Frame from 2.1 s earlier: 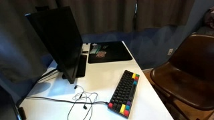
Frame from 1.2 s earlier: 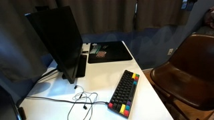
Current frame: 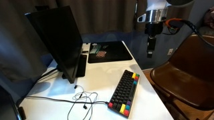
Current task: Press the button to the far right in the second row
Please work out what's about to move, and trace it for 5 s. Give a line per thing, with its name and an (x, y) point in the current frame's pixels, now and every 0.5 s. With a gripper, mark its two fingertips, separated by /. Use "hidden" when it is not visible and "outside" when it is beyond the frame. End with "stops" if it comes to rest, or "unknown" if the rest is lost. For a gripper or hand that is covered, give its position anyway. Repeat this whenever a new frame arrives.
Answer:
gripper: (149, 52)/(149, 58) (148, 53)/(148, 58) (141, 58)/(141, 64) (137, 67)/(137, 71) (133, 71)/(133, 71) (131, 73)/(131, 73) (129, 73)/(129, 73) (129, 73)/(129, 73) stops

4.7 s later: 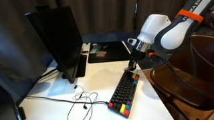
gripper: (127, 73)/(127, 73) (128, 73)/(128, 73) (128, 73)/(128, 73) (127, 74)/(127, 74) (127, 74)/(127, 74) (127, 74)/(127, 74) (127, 74)/(127, 74) (128, 73)/(128, 73) (127, 67)/(127, 68) (127, 59)/(126, 62) (132, 45)/(132, 49)

